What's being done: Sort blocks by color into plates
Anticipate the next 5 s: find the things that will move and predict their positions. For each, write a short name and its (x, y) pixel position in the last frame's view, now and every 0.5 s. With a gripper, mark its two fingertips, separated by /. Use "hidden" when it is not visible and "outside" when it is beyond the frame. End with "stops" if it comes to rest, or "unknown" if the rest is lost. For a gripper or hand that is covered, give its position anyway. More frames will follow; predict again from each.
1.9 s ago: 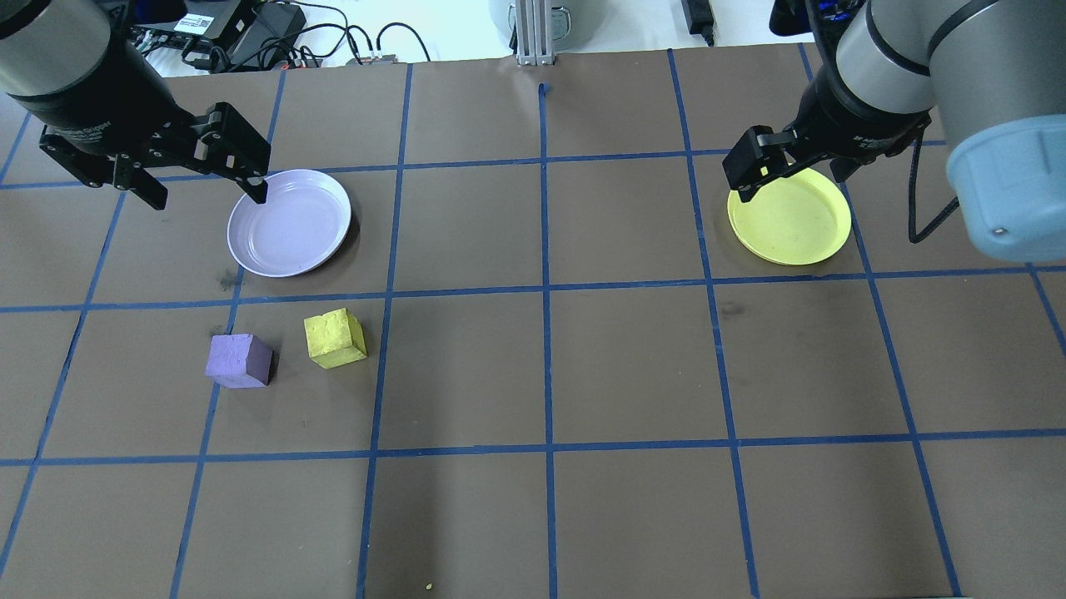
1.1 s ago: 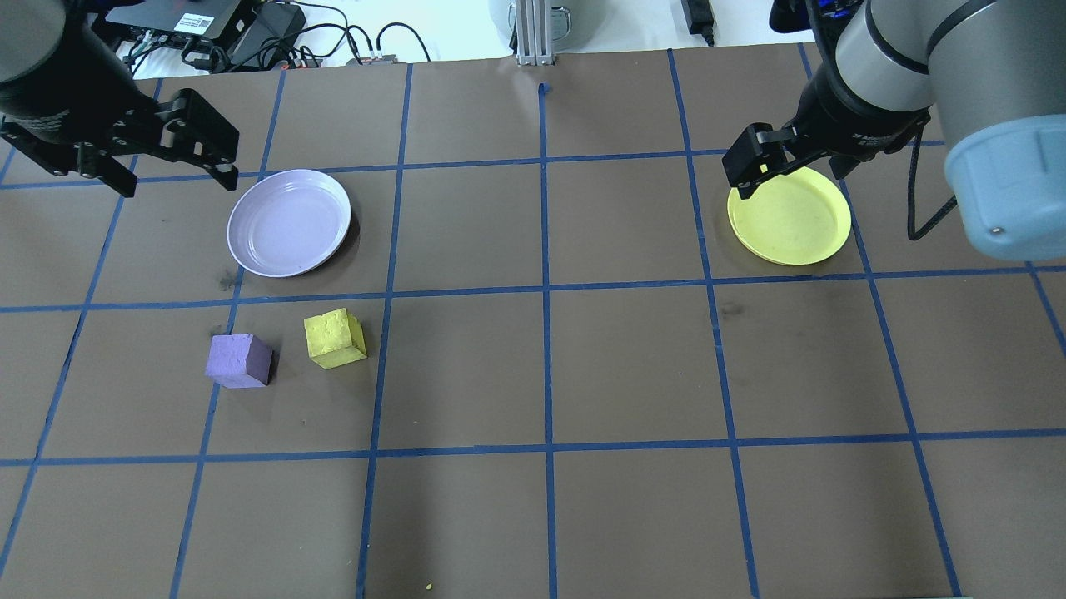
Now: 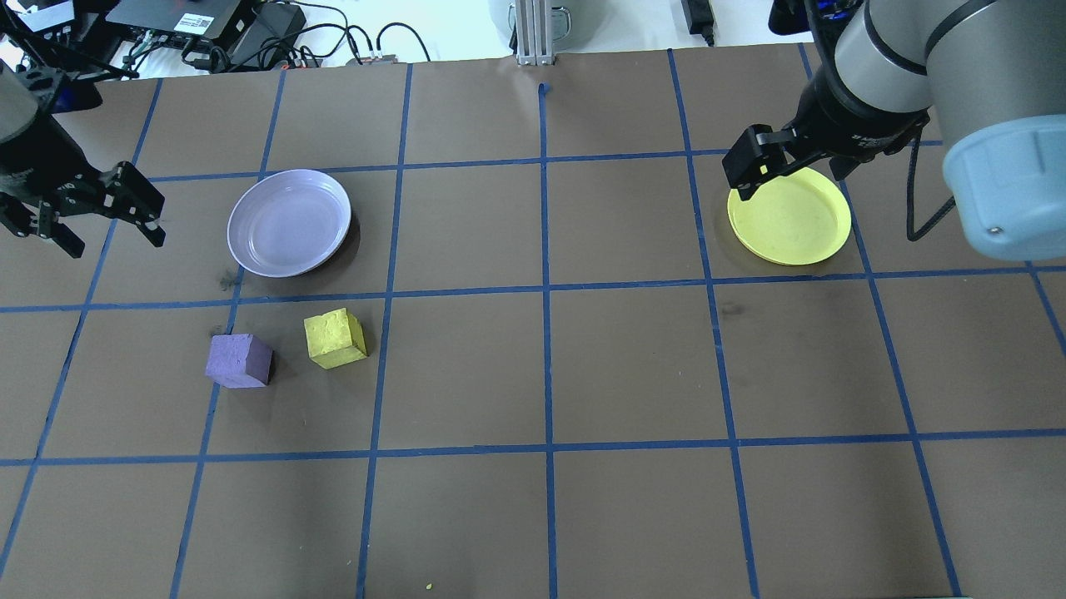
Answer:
purple block: (240, 359) (240, 359) (240, 359) (239, 359) (238, 359) (237, 352) (228, 318) (219, 248) (243, 214) (273, 212) (282, 215)
robot's left gripper: (83, 253)/(160, 243) (136, 319)/(205, 310) (169, 352)/(231, 343) (188, 366)/(246, 357) (221, 352)/(242, 349) (235, 344)/(235, 344) (221, 308)/(221, 308) (218, 233)/(218, 233) (231, 197)/(252, 198) (227, 194)/(279, 197) (224, 170)/(281, 176)

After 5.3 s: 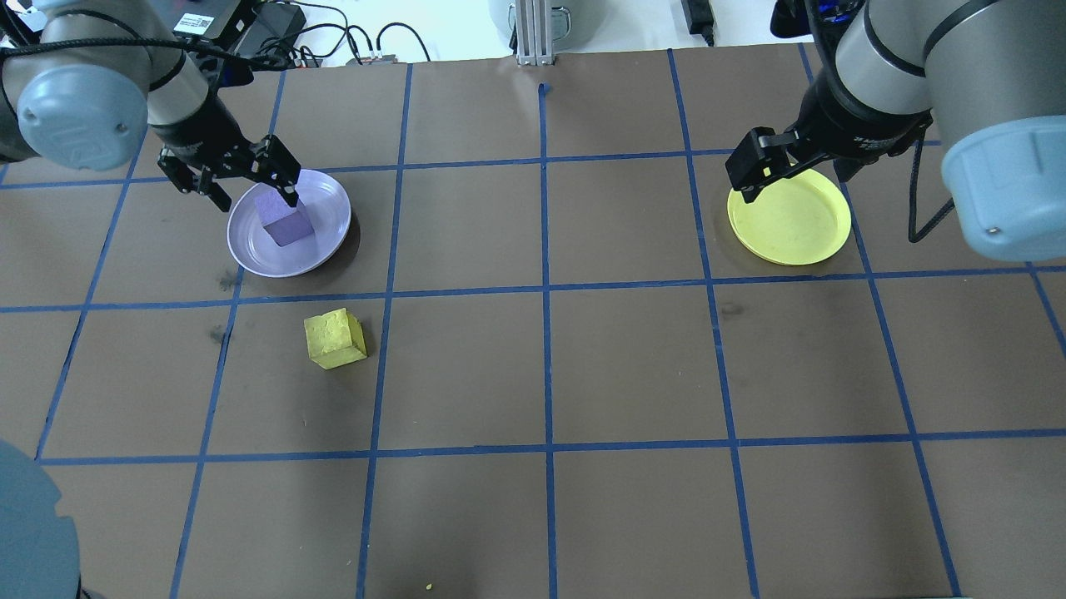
yellow block: (335, 338) (335, 338) (334, 339) (333, 343) (333, 344) (333, 344) (333, 344) (333, 344) (333, 344) (333, 344) (381, 338)
robot's left gripper: (231, 207)/(294, 203) (257, 293)/(319, 271) (272, 326)/(333, 304) (281, 346)/(341, 325) (273, 337)/(335, 321) (271, 335)/(334, 320) (282, 343)/(343, 328) (296, 347)/(355, 333) (320, 344)/(350, 337) (321, 342)/(346, 336) (341, 330)/(345, 329)

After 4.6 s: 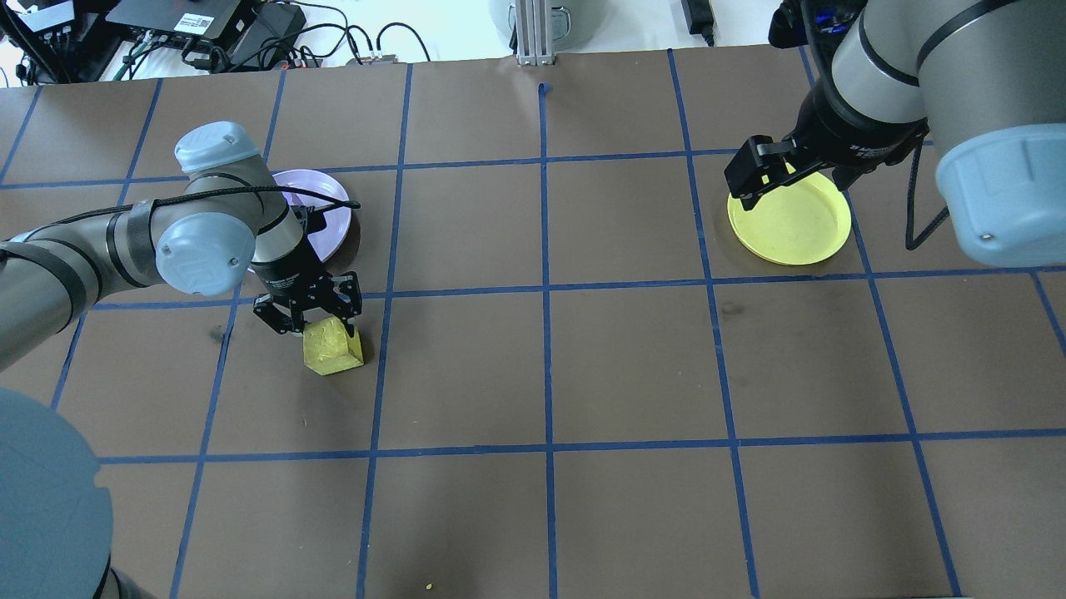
yellow block: (333, 344) (390, 337) (446, 329) (508, 323) (548, 331) (572, 326) (585, 315) stops
robot's left gripper: (323, 341)/(344, 336) (350, 329)/(353, 329) (449, 322)/(450, 322) (515, 314)/(515, 314) (549, 324)/(558, 323) (535, 326)/(598, 323) (543, 312)/(605, 308) (533, 289)/(596, 290) (406, 231)/(473, 232) (271, 201)/(346, 202) (196, 190)/(284, 190)
robot's right gripper: (747, 201)/(834, 184) (747, 201)/(834, 184) (747, 201)/(834, 184) (752, 202)/(840, 183) (754, 202)/(842, 183) (756, 202)/(845, 183) (759, 202)/(848, 182) (755, 208)/(843, 189) (728, 223)/(809, 206) (618, 245)/(688, 222) (573, 276)/(638, 260)

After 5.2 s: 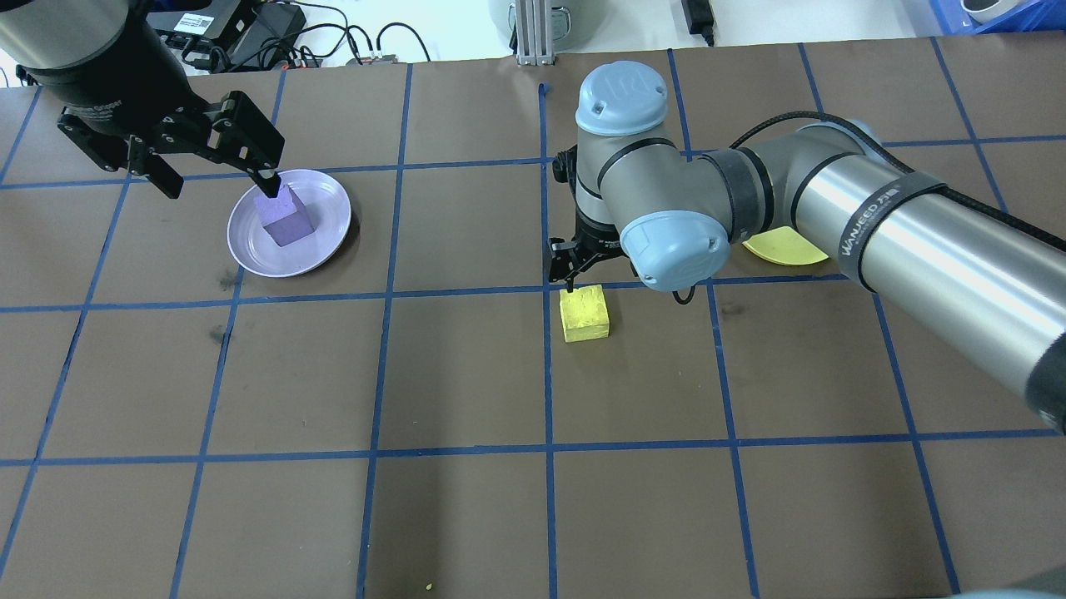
yellow block: (585, 313) (585, 313) (585, 313) (580, 309) (616, 245) (709, 180) (782, 167) (785, 182) (777, 189) stops
robot's left gripper: (181, 190)/(273, 190) (166, 199)/(264, 202) (179, 251)/(281, 257) (234, 259)/(322, 263) (220, 267)/(309, 273) (189, 323)/(289, 329) (173, 348)/(278, 353) (162, 339)/(269, 345) (146, 354)/(257, 362) (125, 386)/(242, 398) (119, 408)/(240, 420)
robot's right gripper: (569, 286)/(631, 272) (548, 300)/(608, 287) (562, 310)/(595, 303) (574, 297)/(574, 297) (599, 233)/(599, 233) (705, 157)/(705, 157) (778, 153)/(778, 153) (757, 179)/(796, 154) (751, 179)/(801, 148) (758, 169)/(809, 137) (782, 150)/(848, 118)

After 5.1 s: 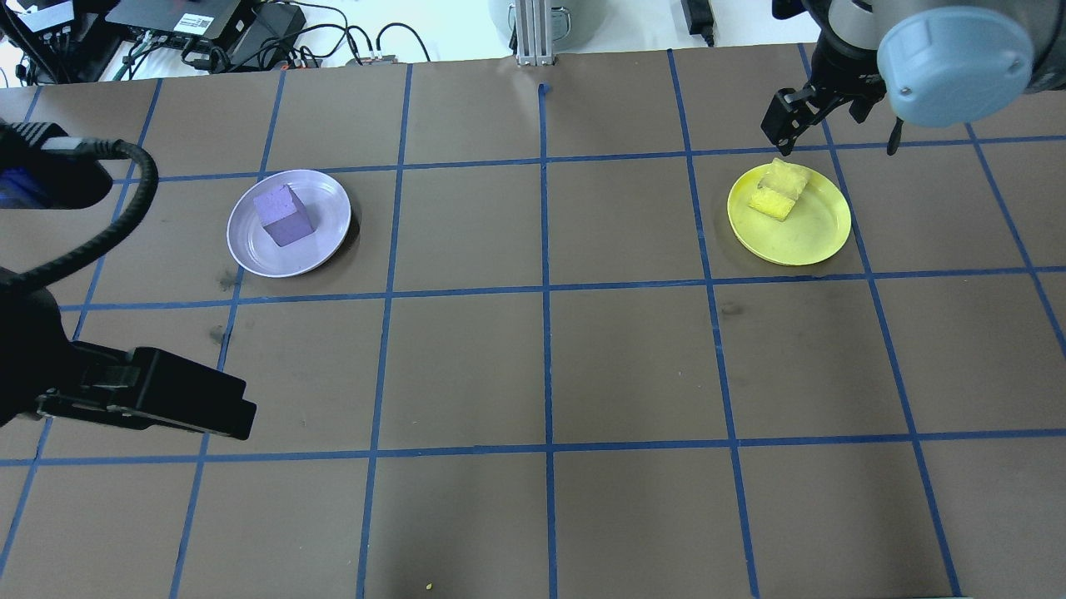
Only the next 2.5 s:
robot's left gripper: (117, 411)/(238, 423) (97, 433)/(224, 449) (86, 440)/(215, 457) (128, 335)/(240, 341) (118, 191)/(219, 186) (136, 150)/(231, 145)
robot's right gripper: (784, 148)/(855, 119) (779, 177)/(864, 165) (789, 218)/(881, 209) (781, 208)/(869, 197) (768, 197)/(853, 185) (765, 197)/(850, 185)

